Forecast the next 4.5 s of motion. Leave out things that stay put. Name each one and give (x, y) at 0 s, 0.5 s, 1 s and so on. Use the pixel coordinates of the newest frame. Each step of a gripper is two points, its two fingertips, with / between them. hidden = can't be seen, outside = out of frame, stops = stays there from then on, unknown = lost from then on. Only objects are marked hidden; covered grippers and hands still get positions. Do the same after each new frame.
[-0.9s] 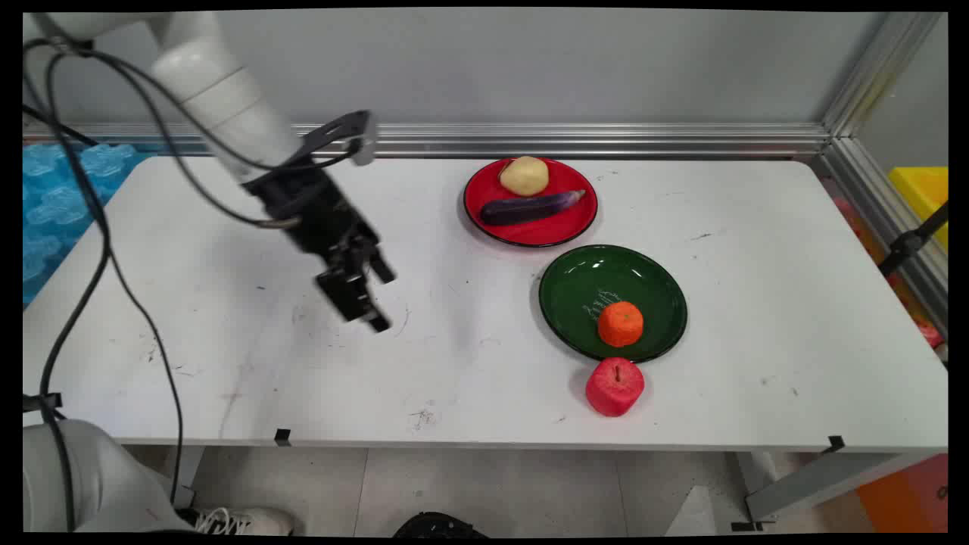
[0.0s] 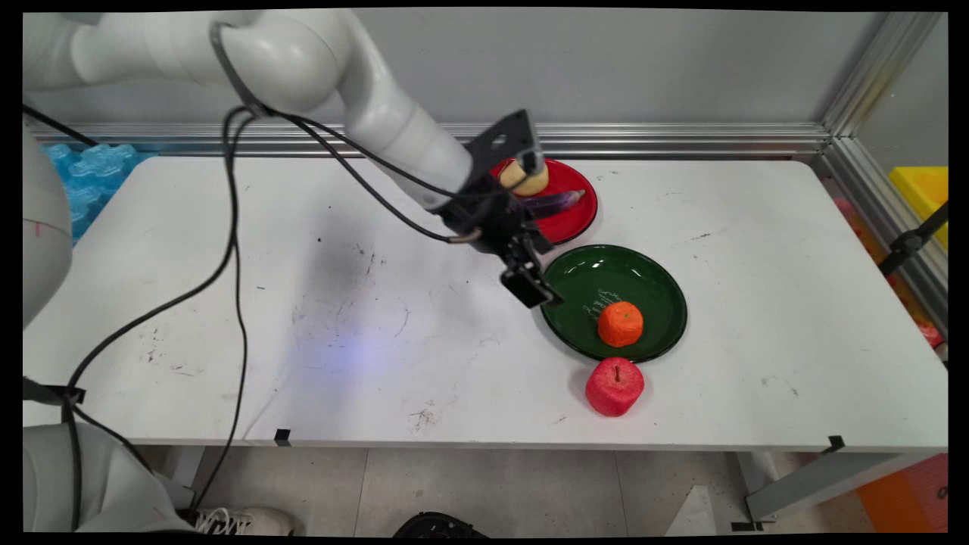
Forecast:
orange fruit: (621, 324) (621, 324) (621, 324) (621, 324) (623, 324) (624, 305) (603, 267) (570, 232) (550, 217) (543, 216)
robot gripper: (554, 303)/(548, 250) (596, 318)/(590, 264) (617, 330)/(613, 279) (627, 340)/(626, 290) (631, 341)/(630, 301) (632, 319)/(630, 286) (610, 278)/(609, 248) (578, 242)/(579, 215) (558, 225)/(560, 201) (551, 225)/(552, 200)

